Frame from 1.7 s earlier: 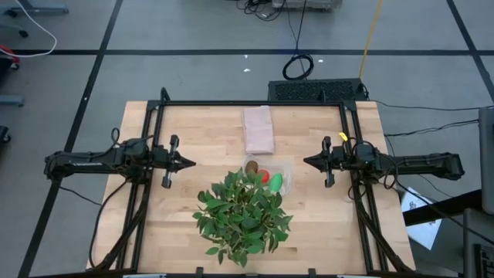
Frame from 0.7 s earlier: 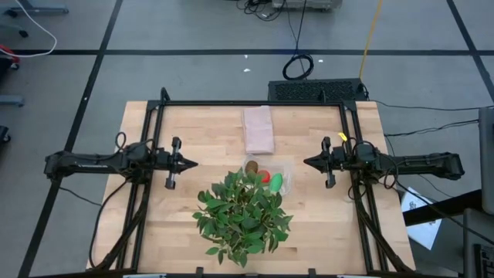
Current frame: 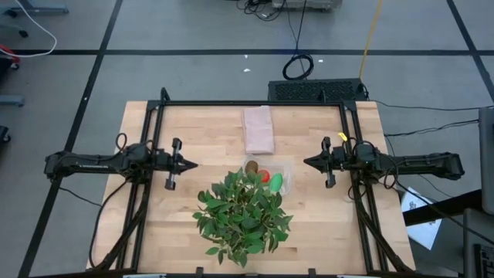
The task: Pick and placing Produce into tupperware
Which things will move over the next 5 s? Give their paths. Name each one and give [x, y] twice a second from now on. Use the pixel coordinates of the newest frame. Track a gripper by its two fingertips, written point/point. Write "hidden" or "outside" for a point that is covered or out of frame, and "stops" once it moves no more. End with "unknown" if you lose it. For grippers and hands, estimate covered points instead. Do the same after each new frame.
robot's right gripper: [304, 161]/[304, 161] [305, 154]/[305, 154] stops

